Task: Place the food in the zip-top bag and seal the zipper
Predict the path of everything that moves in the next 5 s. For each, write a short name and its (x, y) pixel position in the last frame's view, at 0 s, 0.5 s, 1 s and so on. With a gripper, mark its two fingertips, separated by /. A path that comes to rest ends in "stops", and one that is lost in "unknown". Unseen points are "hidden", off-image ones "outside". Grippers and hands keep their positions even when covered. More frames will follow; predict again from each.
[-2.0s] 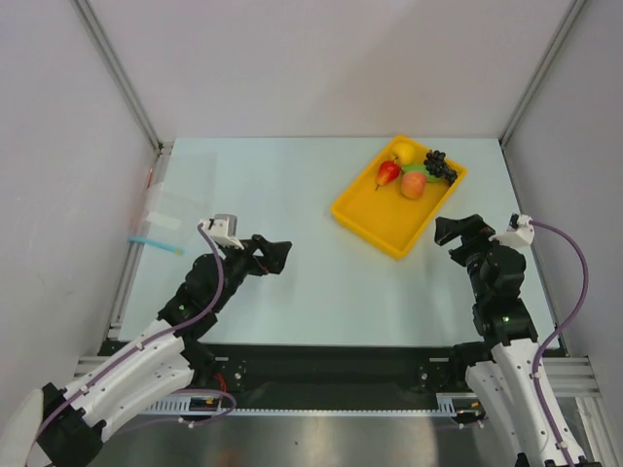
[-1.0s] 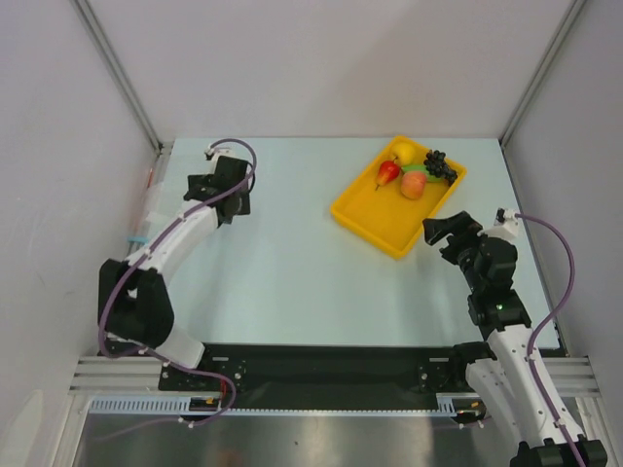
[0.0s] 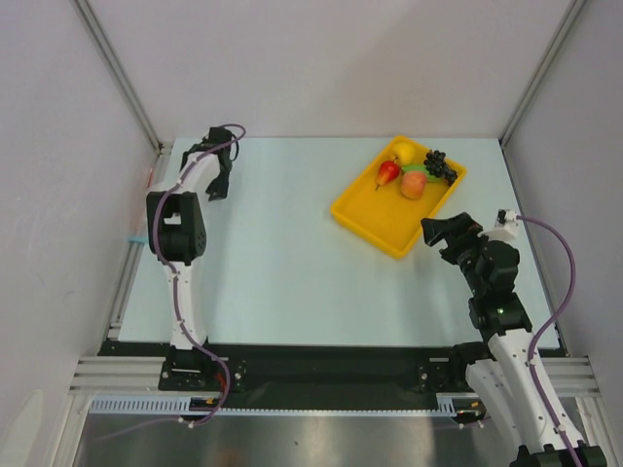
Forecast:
clear zip-top bag with blue zipper: (168, 220) (168, 220) (168, 220) (168, 220) (168, 220) (168, 220) (173, 221) (183, 223) (190, 225) stops
robot's left gripper: (180, 192)/(208, 199) (178, 212)/(192, 217) (186, 220)/(186, 220) (162, 198)/(195, 198) (175, 211)/(205, 213) (181, 212)/(199, 213) (196, 214)/(196, 214) (209, 213)/(211, 214) (207, 204)/(220, 207) (194, 188)/(223, 193) (203, 201)/(231, 209)

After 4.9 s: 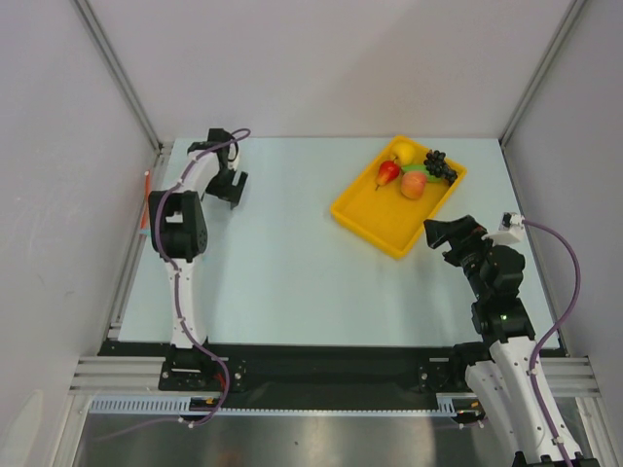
clear zip-top bag with blue zipper: (190, 223) (181, 222) (192, 217) (206, 215) (219, 213) stops
robot's left gripper: (204, 201)/(231, 209) (210, 208)/(217, 209) (228, 202)/(228, 202) (277, 190)/(277, 190) (229, 198)/(259, 204) (217, 199)/(245, 209) (222, 186)/(248, 198) (215, 192)/(241, 200) (228, 197)/(251, 204) (230, 200)/(252, 206) (229, 201)/(229, 202)

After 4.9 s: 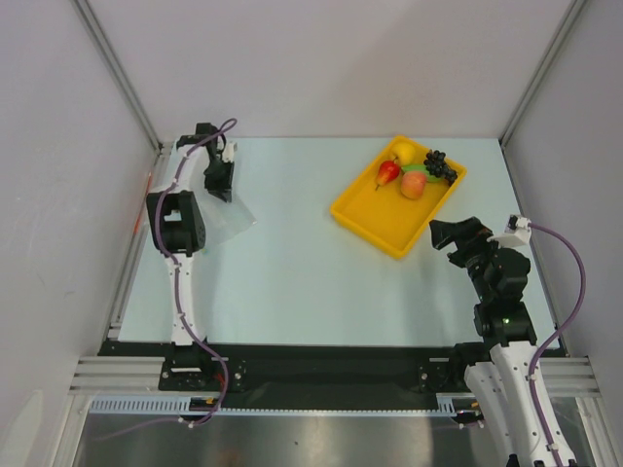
clear zip-top bag with blue zipper: (219, 213) (223, 214) (233, 214) (226, 214) (226, 214) (227, 214) (229, 213) (227, 214) (226, 214) (228, 212) (251, 212)
robot's left gripper: (229, 201)/(232, 201) (237, 205)/(237, 205) (280, 226)/(280, 226) (272, 207)/(292, 203) (199, 215)/(221, 200) (185, 223)/(201, 207) (211, 223)/(222, 212) (201, 220)/(218, 204) (190, 228)/(204, 211) (196, 225)/(203, 216) (235, 219)/(235, 219)

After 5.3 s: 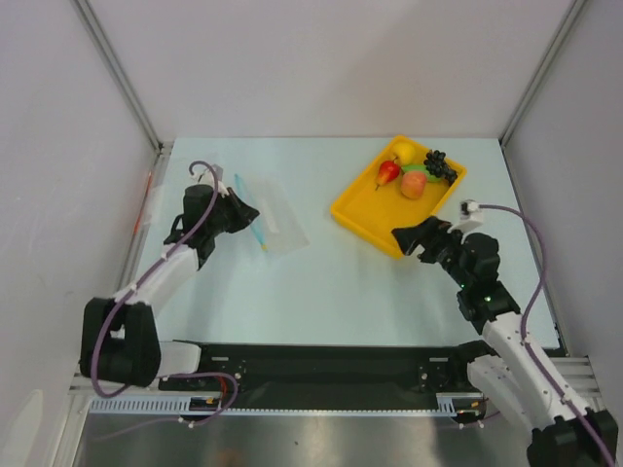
clear zip-top bag with blue zipper: (272, 213) (317, 233) (357, 264) (361, 266) (359, 270) (358, 264) (354, 252) (352, 245) (351, 241) (348, 237) (342, 232)
robot's left gripper: (258, 212)/(258, 212) (307, 238)/(307, 238) (342, 261)/(342, 261) (343, 257)/(343, 257) (341, 258)/(341, 258) (340, 255)/(340, 255) (338, 255)/(338, 255) (313, 233)/(330, 241) (322, 243)/(341, 255) (333, 252)/(337, 254) (329, 247)/(329, 247)
robot's right gripper: (394, 229)/(415, 234) (346, 215)/(371, 211) (347, 230)/(367, 226) (353, 229)/(371, 227) (344, 240)/(359, 238) (337, 239)/(362, 237) (341, 240)/(344, 240) (348, 235)/(348, 235) (344, 237)/(344, 237) (342, 237)/(342, 237) (333, 238)/(349, 234)

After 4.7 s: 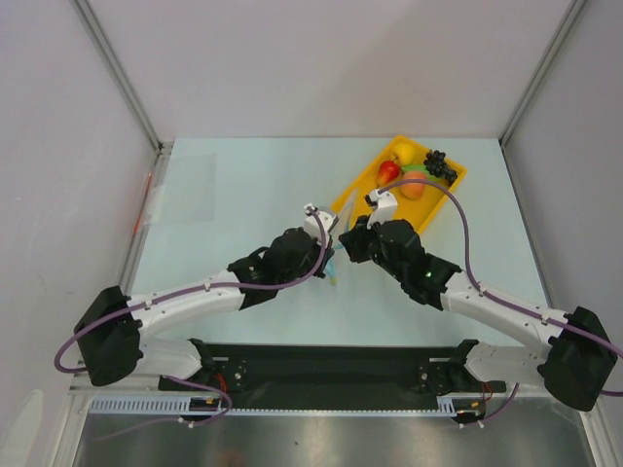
clear zip-top bag with blue zipper: (346, 234) (338, 230) (337, 230) (342, 228) (345, 228) (346, 226) (338, 224) (335, 227) (321, 229) stops
robot's left gripper: (332, 250)/(332, 250) (329, 246)/(329, 246) (335, 249)/(335, 249) (326, 244)/(341, 253) (316, 239)/(332, 246) (323, 245)/(331, 249) (328, 245)/(328, 245) (332, 247)/(332, 247) (313, 235)/(313, 235) (310, 246)/(310, 246) (309, 243)/(309, 243)
robot's right gripper: (341, 236)/(341, 236) (333, 238)/(350, 234) (340, 237)/(344, 236) (342, 237)/(342, 237) (340, 238)/(340, 238) (339, 240)/(339, 240) (333, 242)/(345, 239) (343, 239)/(345, 238) (332, 243)/(332, 243) (346, 243)/(347, 244) (341, 239)/(357, 240)

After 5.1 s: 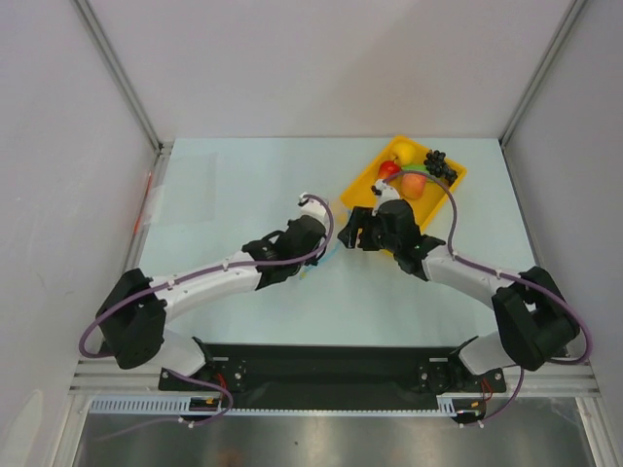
clear zip-top bag with blue zipper: (318, 233) (313, 233) (314, 236) (307, 234) (305, 234) (306, 234) (313, 237) (319, 238) (325, 250) (320, 255) (312, 253)
peach: (413, 185) (413, 185) hidden (413, 185) (411, 189) (387, 193) (346, 224) (335, 231) (331, 237) (317, 249) (305, 255)
robot's left gripper: (310, 244)/(310, 244) (311, 240)/(311, 240) (311, 245)/(311, 245) (306, 246)/(306, 246) (305, 246)/(305, 246) (307, 246)/(307, 246) (315, 250)/(315, 250) (320, 243)/(320, 243) (332, 254)/(332, 254) (319, 248)/(319, 248) (313, 247)/(313, 247)
robot's right gripper: (340, 234)/(359, 235) (349, 230)/(369, 230) (393, 188)/(421, 199) (402, 166)/(430, 178) (409, 180)/(426, 187) (386, 189)/(405, 195) (338, 228)/(354, 222) (328, 233)/(344, 227) (325, 235)/(348, 227) (340, 227)/(361, 222) (386, 177)/(412, 187)

